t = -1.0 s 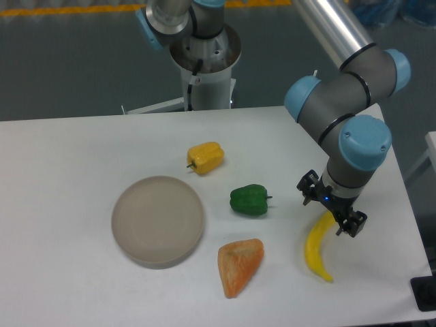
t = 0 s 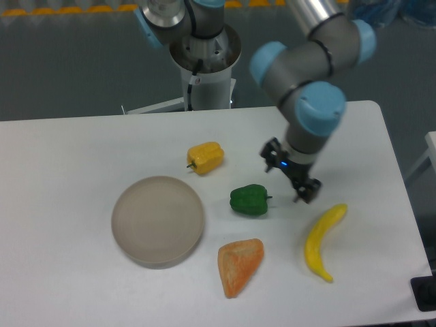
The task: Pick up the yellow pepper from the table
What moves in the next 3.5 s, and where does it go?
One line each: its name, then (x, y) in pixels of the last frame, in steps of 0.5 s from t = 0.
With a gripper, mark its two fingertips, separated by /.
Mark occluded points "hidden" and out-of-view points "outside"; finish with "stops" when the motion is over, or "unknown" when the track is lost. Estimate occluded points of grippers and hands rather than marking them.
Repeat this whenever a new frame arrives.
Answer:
yellow pepper: (206, 157) (206, 157) (206, 157) (221, 160) (237, 163) (268, 180) (302, 209) (306, 213)
gripper: (298, 196)/(271, 169) (232, 170)/(213, 142) (212, 164)/(195, 137) (209, 167)/(193, 143) (219, 165)/(213, 158) (281, 184)/(274, 178) (313, 215)/(305, 208) (314, 218)/(307, 212)

